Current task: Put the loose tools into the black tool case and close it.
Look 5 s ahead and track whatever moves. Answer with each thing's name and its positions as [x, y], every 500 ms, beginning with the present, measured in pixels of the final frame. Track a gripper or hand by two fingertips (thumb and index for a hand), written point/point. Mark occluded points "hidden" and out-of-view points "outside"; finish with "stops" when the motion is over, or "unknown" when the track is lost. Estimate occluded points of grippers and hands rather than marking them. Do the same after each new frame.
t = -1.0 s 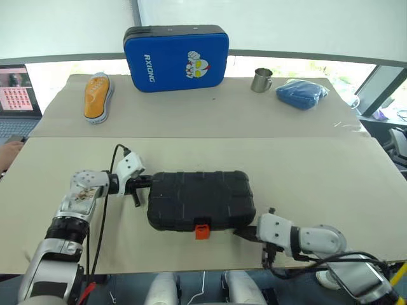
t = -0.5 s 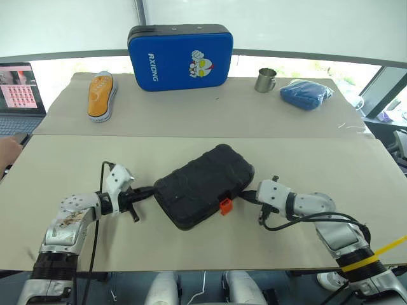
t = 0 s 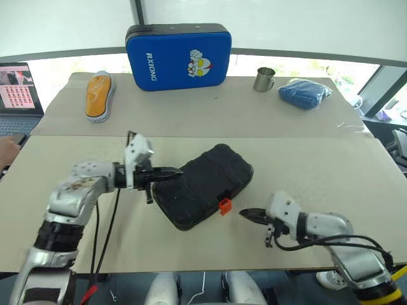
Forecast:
left gripper: [183, 171]/[182, 173] [196, 177]/[196, 179] [197, 179]/[197, 181] [198, 181]/[197, 182] [198, 181]/[197, 183] [197, 182]/[196, 184] [199, 187]/[198, 189] stops
right gripper: [240, 212]/[239, 213] [233, 211]/[226, 218] [235, 205]/[219, 218] [232, 203]/[215, 217] [226, 205]/[218, 212] [228, 201]/[220, 208] [226, 201]/[218, 209] [236, 210]/[225, 221] [224, 211]/[223, 212] [222, 209]/[221, 210] [222, 206]/[222, 208]
human hand: [5, 140]/[14, 137] [4, 140]/[12, 138] [5, 140]/[14, 139] [5, 141]/[14, 140] [5, 141]/[14, 140] [4, 141]/[12, 140] [4, 140]/[12, 139] [15, 143]/[30, 141] [16, 145]/[31, 144] stops

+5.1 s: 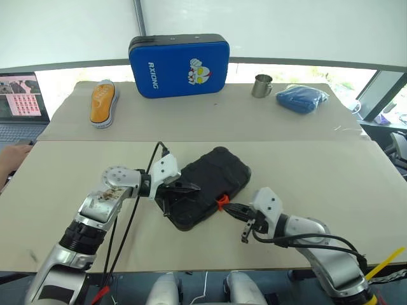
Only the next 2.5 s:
black tool case: [202, 188] [200, 188] [199, 187] [199, 187] [199, 187] [193, 189]
left gripper: [200, 188]/[200, 190] [202, 186]/[201, 188] [203, 186]/[202, 188] [203, 186]/[203, 188] [203, 186]/[203, 188] [159, 173]/[169, 194]
right gripper: [223, 205]/[222, 207] [222, 205]/[221, 207] [222, 204]/[221, 206] [222, 204]/[221, 205] [220, 203]/[219, 205] [258, 197]/[249, 212]
human hand: [17, 147]/[31, 146] [14, 147]/[28, 146] [12, 147]/[25, 145] [14, 147]/[27, 144] [13, 148]/[27, 146] [2, 147]/[10, 144]

